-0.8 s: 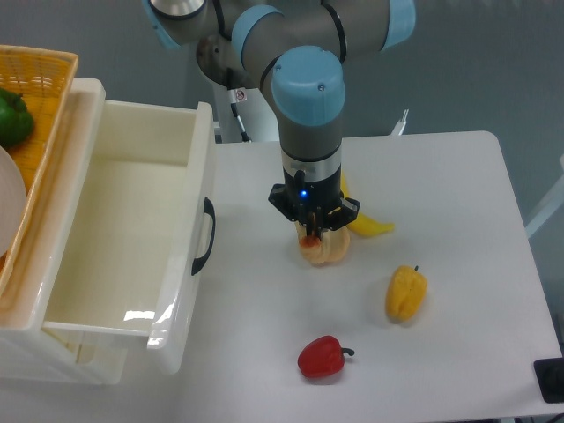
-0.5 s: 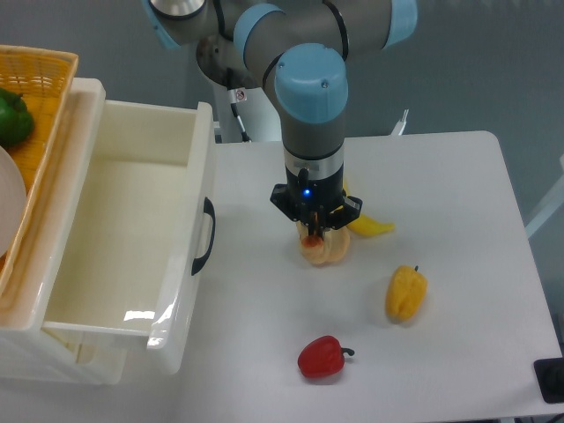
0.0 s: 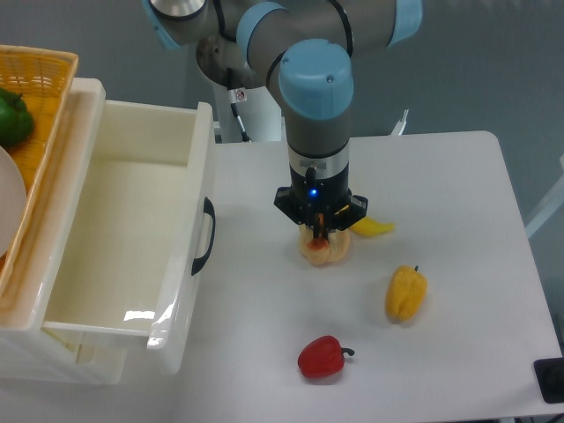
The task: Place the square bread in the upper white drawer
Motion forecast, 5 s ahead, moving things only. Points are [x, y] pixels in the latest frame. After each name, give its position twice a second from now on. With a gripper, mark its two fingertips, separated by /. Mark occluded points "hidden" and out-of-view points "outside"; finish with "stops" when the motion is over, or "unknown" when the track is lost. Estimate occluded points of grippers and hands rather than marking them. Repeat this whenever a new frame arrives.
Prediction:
orange-topped bread piece: [315, 240] [302, 226] [290, 211] [241, 189] [189, 189] [150, 188] [136, 186] [131, 186] [140, 217] [145, 275] [145, 282]
gripper: [326, 240]/[326, 240] [325, 231]/[325, 231] [301, 210]/[301, 210] [254, 189]/[254, 189] [186, 188]/[186, 188] [166, 191]/[163, 191] [171, 192]/[134, 187] [169, 191]/[128, 185] [168, 193]/[127, 187] [168, 193]/[126, 186] [230, 196]/[174, 191]

